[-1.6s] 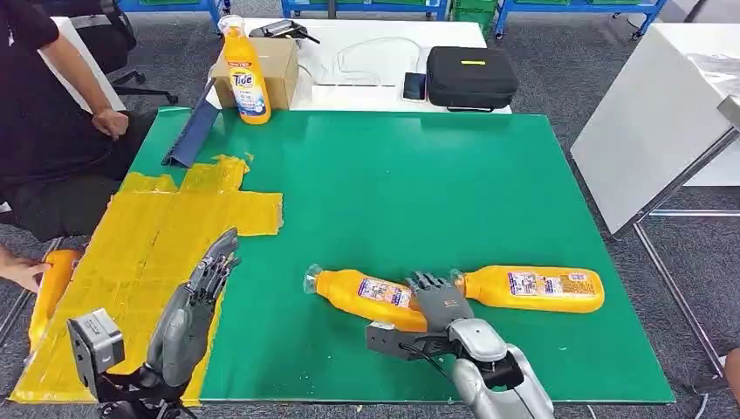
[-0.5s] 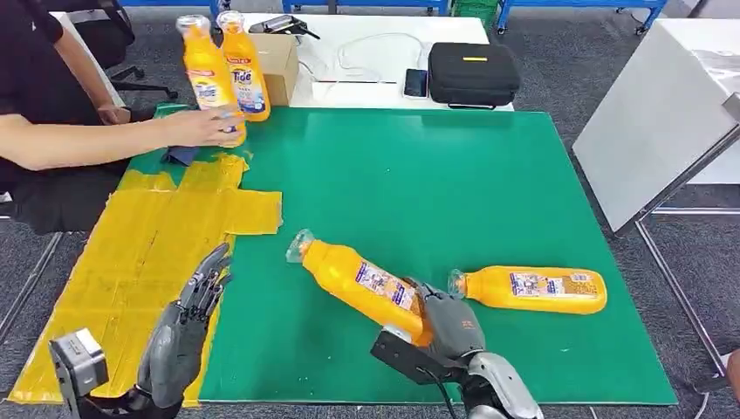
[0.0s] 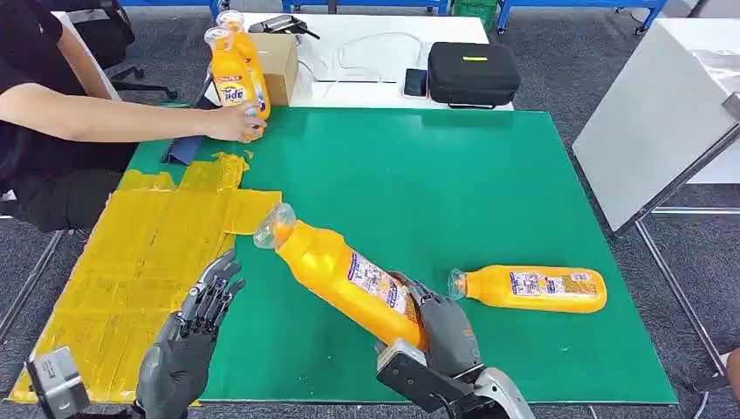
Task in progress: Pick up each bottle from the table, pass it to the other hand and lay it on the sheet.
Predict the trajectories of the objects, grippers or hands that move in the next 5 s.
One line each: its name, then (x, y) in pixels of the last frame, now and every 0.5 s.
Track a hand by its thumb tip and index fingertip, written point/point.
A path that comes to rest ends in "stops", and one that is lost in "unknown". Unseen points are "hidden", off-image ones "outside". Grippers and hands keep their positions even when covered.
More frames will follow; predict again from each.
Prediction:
orange detergent bottle: (347, 282) (332, 289) (318, 295) (303, 301) (302, 331) (291, 337) (289, 340) (267, 335) (234, 324) (221, 317) (222, 304)
left robot hand: (215, 313)/(234, 250) (244, 324)/(244, 261) (272, 336)/(254, 272) (301, 348)/(265, 284) (307, 363)/(289, 269) (306, 367)/(286, 281) (307, 368)/(288, 287) (294, 368)/(277, 285) (266, 356)/(249, 275) (255, 344)/(233, 267) (251, 335)/(248, 267)
right robot hand: (383, 345)/(390, 273) (363, 350)/(372, 277) (343, 354)/(354, 280) (324, 359)/(336, 284) (321, 390)/(335, 315) (317, 392)/(327, 317) (316, 392)/(327, 316) (334, 406)/(358, 319) (404, 382)/(456, 295) (451, 357)/(519, 276) (476, 351)/(548, 270)
human hand on the left: (258, 104)/(266, 123) (205, 128)/(213, 145) (151, 151)/(160, 167) (98, 175)/(106, 189) stops

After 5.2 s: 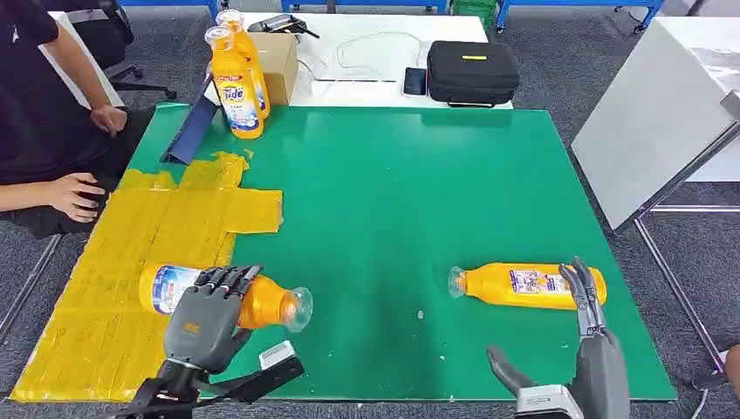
orange detergent bottle: (222, 296) (231, 301) (236, 296) (237, 296) (230, 301) (221, 297) (170, 287) (119, 278) (53, 272) (32, 196) (86, 135)
left robot hand: (247, 331)/(259, 267) (254, 332)/(274, 281) (261, 330)/(282, 282) (258, 334)/(271, 274) (253, 339)/(252, 272) (244, 319)/(243, 258) (234, 310)/(244, 252) (224, 302)/(245, 247) (222, 291)/(248, 237) (222, 285)/(248, 229) (221, 281)/(246, 226)
right robot hand: (489, 348)/(562, 266) (495, 337)/(564, 255) (483, 336)/(541, 251) (499, 344)/(546, 261) (533, 356)/(563, 277) (561, 362)/(592, 292) (559, 342)/(595, 285) (558, 323)/(599, 278) (543, 304)/(576, 257) (523, 294)/(549, 244) (521, 286)/(545, 239)
human hand on the left: (95, 178)/(104, 191) (97, 176)/(106, 189) (98, 176)/(108, 189) (99, 177)/(108, 190) (95, 172)/(104, 185) (77, 163)/(85, 180) (86, 199)/(88, 224) (95, 235)/(91, 267) (49, 251)/(56, 288) (27, 193)/(48, 208) (51, 144)/(70, 142)

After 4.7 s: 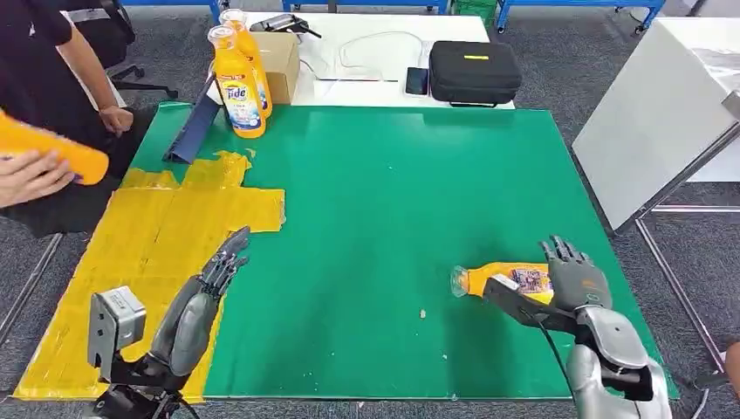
orange detergent bottle: (38, 146) (119, 128) (199, 111) (247, 101) stops
orange detergent bottle: (531, 287) (531, 287) (531, 287) (532, 287) (533, 290) (534, 297) (521, 271) (468, 215) (389, 181) (321, 170) (270, 194)
left robot hand: (221, 284)/(247, 228) (220, 279)/(245, 224) (220, 275)/(243, 221) (218, 272)/(239, 219) (218, 265)/(239, 213) (221, 256)/(243, 206) (221, 268)/(244, 216) (224, 284)/(241, 219) (236, 286)/(236, 193) (245, 283)/(231, 177) (250, 273)/(225, 176)
right robot hand: (517, 292)/(542, 243) (523, 282)/(547, 235) (529, 273)/(551, 228) (537, 279)/(552, 234) (548, 306)/(551, 260) (556, 321)/(554, 277) (541, 306)/(549, 261) (484, 270)/(505, 219) (403, 247)/(430, 189) (341, 238)/(365, 175) (305, 250)/(313, 188)
human hand on the left: (35, 153)/(58, 154) (62, 139)/(78, 135) (89, 125)/(99, 116) (103, 141)/(109, 140) (103, 177)/(109, 192) (112, 173)/(120, 186) (113, 171)/(121, 183) (106, 174)/(113, 188) stops

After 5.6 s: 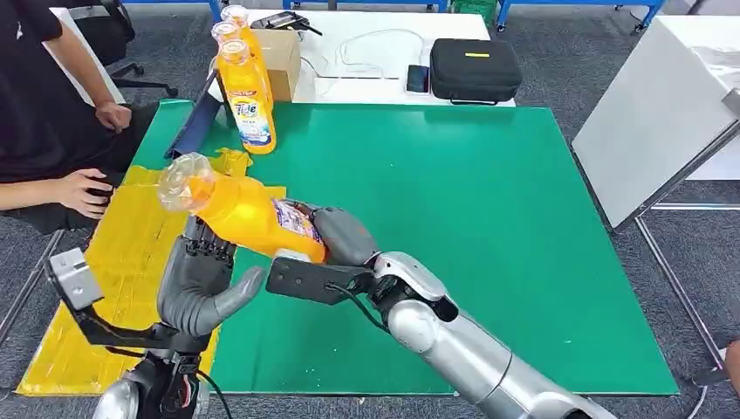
orange detergent bottle: (247, 213) (255, 234) (262, 240) (264, 245) (265, 247) (266, 249) (269, 251) (269, 252) (263, 247) (251, 236) (239, 225)
left robot hand: (261, 271)/(223, 177) (286, 253)/(242, 161) (298, 251)/(253, 160) (299, 257)/(278, 196) (298, 260)/(286, 213) (300, 263)/(287, 216) (303, 266)/(289, 216) (303, 267)/(289, 217) (298, 265)/(286, 213) (289, 260)/(280, 205) (280, 256)/(274, 197)
right robot hand: (283, 257)/(286, 201) (289, 273)/(288, 216) (293, 280)/(291, 222) (295, 283)/(291, 225) (296, 284)/(290, 227) (295, 287)/(287, 223) (293, 291)/(283, 217) (293, 297)/(283, 218) (297, 312)/(288, 232) (303, 331)/(297, 254) (309, 351)/(305, 276)

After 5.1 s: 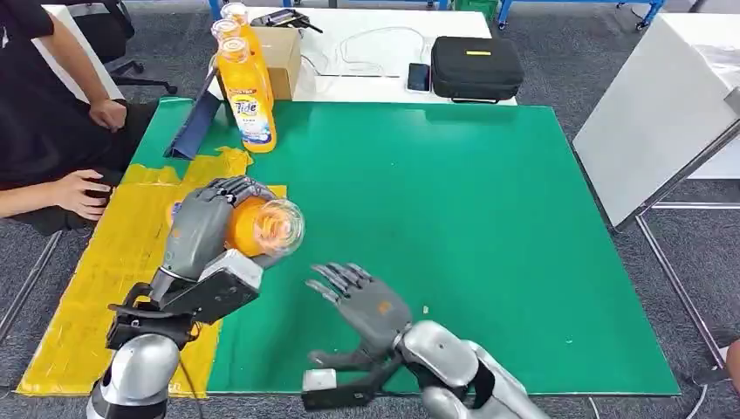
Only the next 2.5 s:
orange detergent bottle: (236, 222) (214, 269) (193, 316) (196, 320) (205, 313) (213, 308)
left robot hand: (277, 255)/(273, 194) (260, 299)/(264, 246) (243, 344)/(255, 298) (246, 349)/(263, 295) (255, 345)/(275, 279) (261, 341)/(284, 266)
right robot hand: (311, 356)/(308, 282) (415, 343)/(416, 262) (519, 330)/(525, 241) (542, 332)/(550, 240) (545, 338)/(554, 245) (547, 343)/(557, 248)
human hand on the left: (102, 175)/(110, 189) (100, 175)/(108, 189) (99, 176)/(107, 190) (114, 189)/(118, 205) (134, 205)/(132, 223) (149, 218)/(143, 238)

